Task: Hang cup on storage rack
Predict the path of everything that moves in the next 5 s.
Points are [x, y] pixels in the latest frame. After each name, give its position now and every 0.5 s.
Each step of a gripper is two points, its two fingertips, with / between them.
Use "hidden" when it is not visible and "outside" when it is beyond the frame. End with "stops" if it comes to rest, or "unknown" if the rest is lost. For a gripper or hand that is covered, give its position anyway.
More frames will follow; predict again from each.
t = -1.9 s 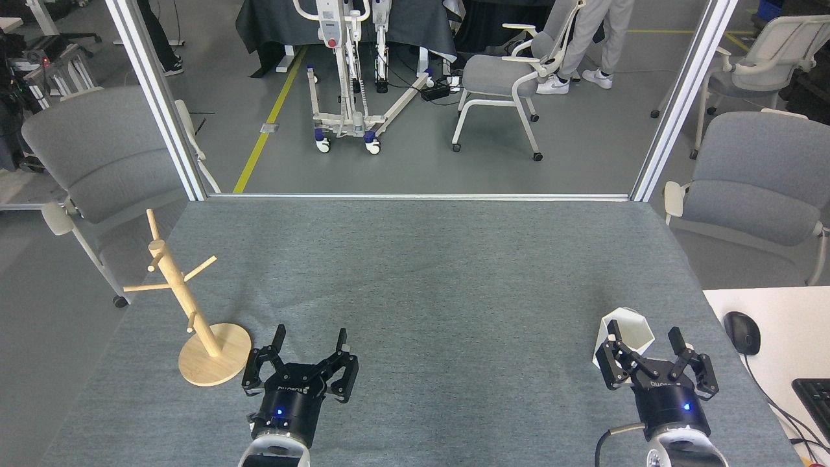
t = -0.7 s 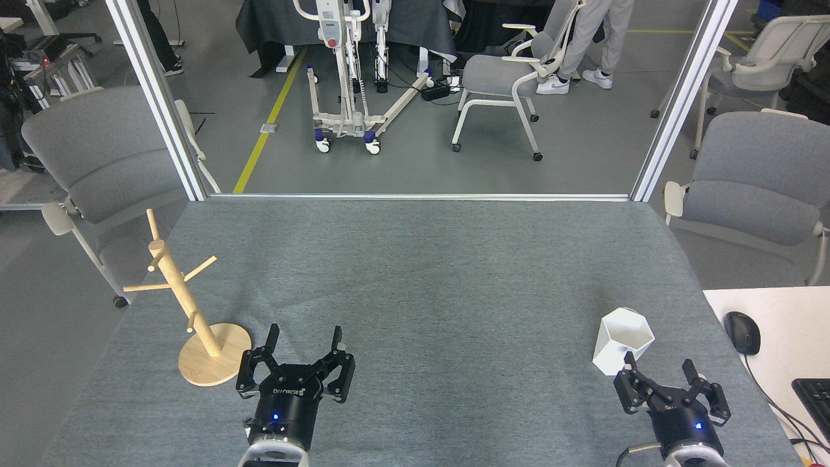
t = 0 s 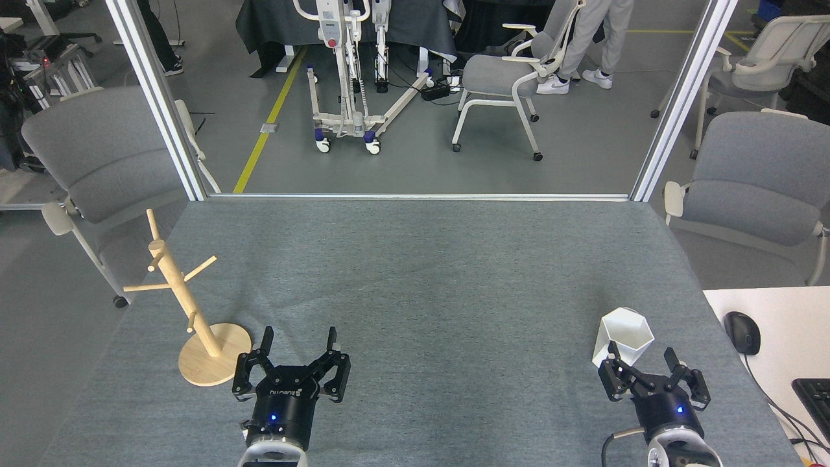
white hexagonal cup: [622, 341] [622, 341] [621, 338] [624, 341] [624, 341] [622, 335] [661, 284] [579, 264] [508, 295] [482, 309] [472, 314]
robot's left gripper: [275, 327]/[332, 327] [275, 328]/[333, 328] [275, 331]/[332, 331] [275, 334]/[331, 334] [275, 335]/[331, 334] [274, 335]/[331, 334] [283, 332]/[339, 335] [443, 349]/[487, 390] [470, 300]/[511, 342] [474, 306]/[514, 348] [475, 313]/[477, 314]
robot's right gripper: [667, 353]/[615, 348] [654, 352]/[603, 348] [648, 336]/[598, 331] [651, 331]/[601, 327] [648, 329]/[600, 325] [627, 327]/[611, 326] [668, 264]/[653, 263] [588, 244]/[587, 244] [505, 289]/[505, 289] [485, 302]/[485, 302] [468, 313]/[468, 313]

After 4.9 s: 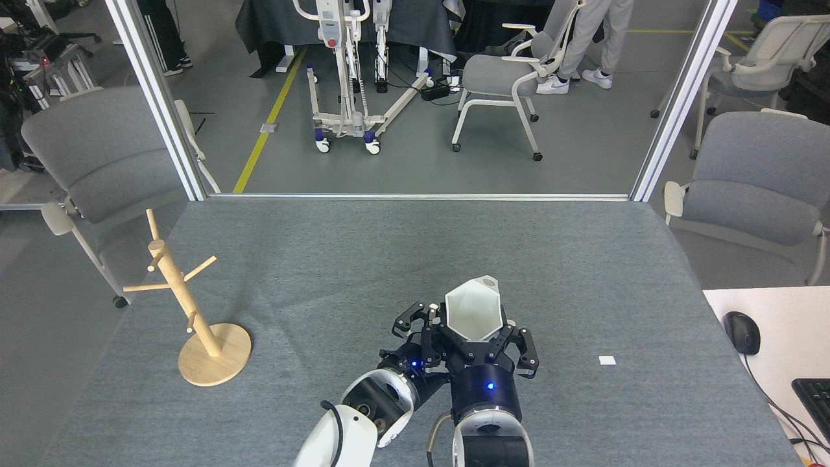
white hexagonal cup: [473, 313] [466, 317] [466, 318] [464, 330] [420, 366] [255, 390] [99, 350] [92, 314] [122, 308] [149, 317] [156, 318]
robot's left gripper: [466, 304]/[494, 328] [471, 321]/[471, 321] [469, 321]/[469, 321] [464, 338]/[464, 338] [448, 378]/[448, 378] [273, 402]/[273, 402] [93, 363]/[93, 363] [97, 317]/[97, 317] [122, 316]/[122, 316] [116, 328]/[178, 335] [133, 378]/[192, 384]
robot's right gripper: [472, 311]/[472, 311] [466, 316]/[464, 316] [502, 319]/[442, 318] [505, 297]/[443, 297] [587, 269]/[527, 261] [678, 333]/[624, 330] [668, 338]/[612, 336] [655, 325]/[598, 322] [633, 314]/[578, 317] [629, 318]/[575, 320] [631, 311]/[577, 313]

